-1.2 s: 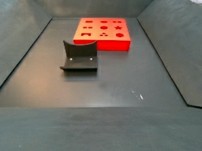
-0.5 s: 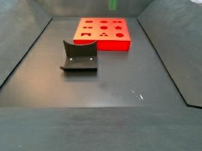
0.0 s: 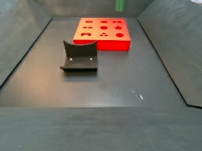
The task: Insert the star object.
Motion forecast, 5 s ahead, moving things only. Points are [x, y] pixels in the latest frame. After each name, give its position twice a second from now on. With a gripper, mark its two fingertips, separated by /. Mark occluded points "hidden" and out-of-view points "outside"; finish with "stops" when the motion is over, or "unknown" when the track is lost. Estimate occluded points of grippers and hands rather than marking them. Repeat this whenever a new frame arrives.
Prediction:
green star-shaped peg: [121, 0] [119, 2] [119, 4] [118, 6] [118, 7] [119, 8] [120, 10] [120, 11] [119, 10] [119, 11] [118, 16]
robot gripper: outside outside outside outside outside outside outside [115, 0]/[125, 1] outside [115, 0]/[125, 1] [113, 8]/[123, 8]

